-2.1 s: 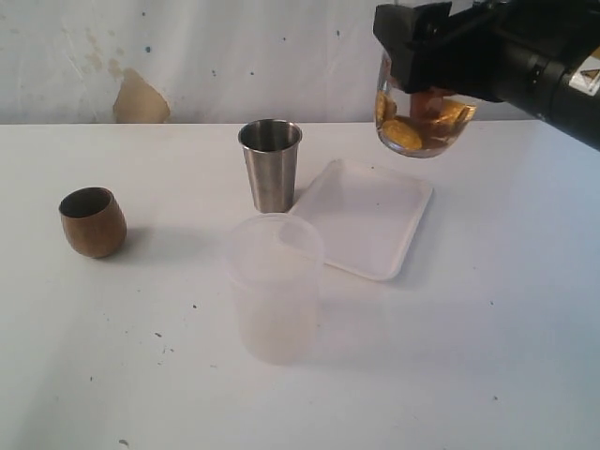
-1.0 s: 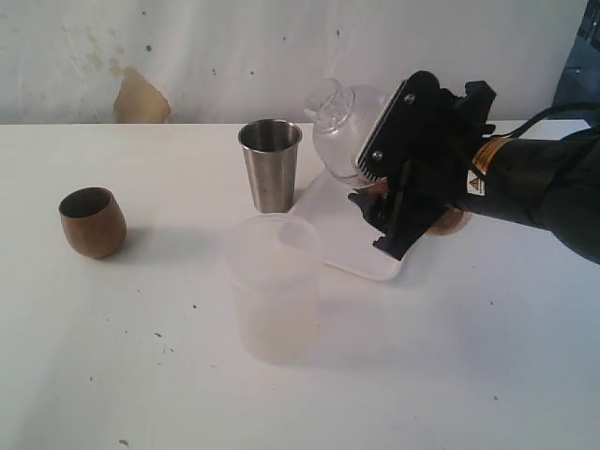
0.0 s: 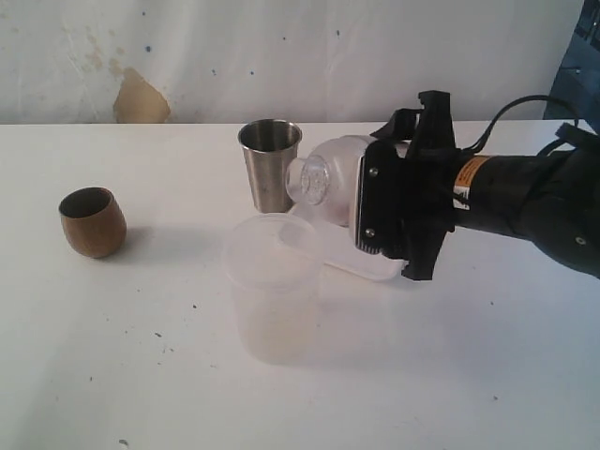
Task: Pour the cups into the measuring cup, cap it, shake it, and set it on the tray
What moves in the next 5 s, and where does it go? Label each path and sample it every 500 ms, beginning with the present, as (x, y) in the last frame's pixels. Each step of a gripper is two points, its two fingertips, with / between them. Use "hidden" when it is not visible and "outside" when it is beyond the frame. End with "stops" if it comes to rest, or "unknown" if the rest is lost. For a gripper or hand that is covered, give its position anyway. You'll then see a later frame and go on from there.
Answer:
clear plastic shaker: (377, 175) (370, 172) (367, 160) (365, 156) (363, 153) (362, 144) (365, 134) (367, 127) (366, 118) (364, 113) (362, 109)
robot's right gripper: (367, 216)/(374, 138) (359, 209)/(358, 133) (358, 191)/(347, 116) (361, 189)/(343, 116) (357, 185)/(334, 116) (354, 172)/(329, 104) (358, 162)/(334, 94) (365, 154)/(337, 89) (363, 143)/(332, 81) (360, 132)/(328, 71) (359, 130)/(327, 69)

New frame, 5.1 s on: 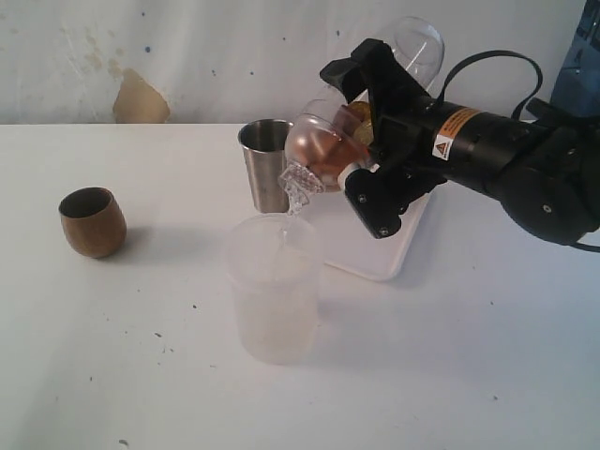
clear plastic shaker: (362, 108) (362, 108) (362, 108) (362, 108) (362, 107) (359, 104) (355, 100) (354, 95) (353, 90) stops
robot's right gripper: (359, 130)/(327, 69) (359, 130)/(327, 69) (359, 130)/(327, 69) (359, 130)/(327, 69) (359, 131)/(328, 69) (358, 130)/(320, 75) (356, 118)/(314, 69) (351, 102)/(309, 54) stops

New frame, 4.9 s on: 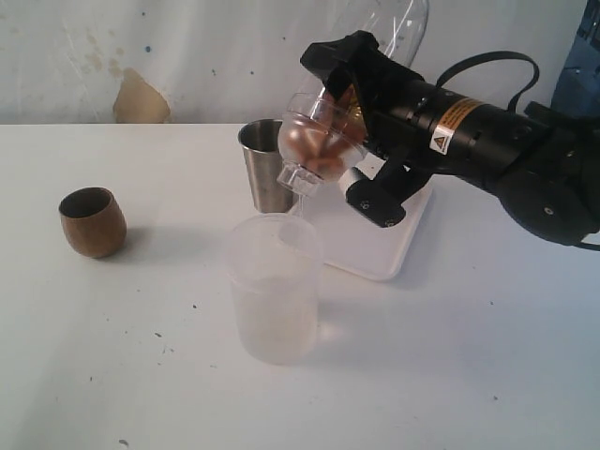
clear plastic shaker: (352, 86) (351, 84) (353, 79) (364, 67) (375, 54) (376, 59) (377, 61) (378, 63) (369, 116) (376, 150) (372, 166)
robot's right gripper: (351, 101)/(308, 54) (351, 101)/(308, 54) (349, 96)/(307, 47) (349, 96)/(307, 47) (332, 92)/(385, 21) (332, 68)/(404, 40) (332, 68)/(404, 40) (332, 68)/(404, 41) (322, 127)/(384, 105) (337, 152)/(396, 142) (326, 150)/(393, 137)

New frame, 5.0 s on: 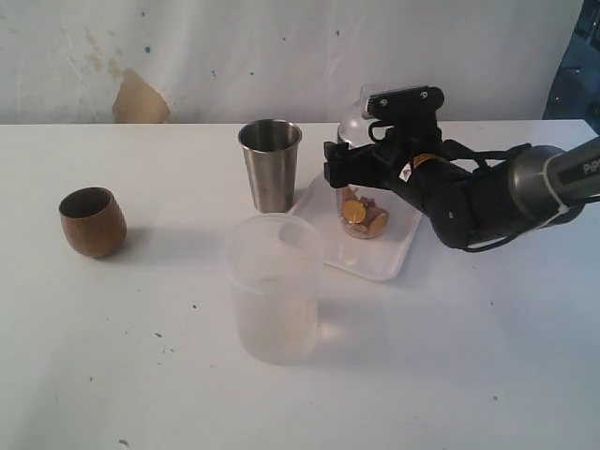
robot's right gripper: (326, 150)/(393, 137) (327, 143)/(396, 126) (329, 131)/(400, 115) (334, 69)/(413, 54) outside outside outside outside outside outside outside

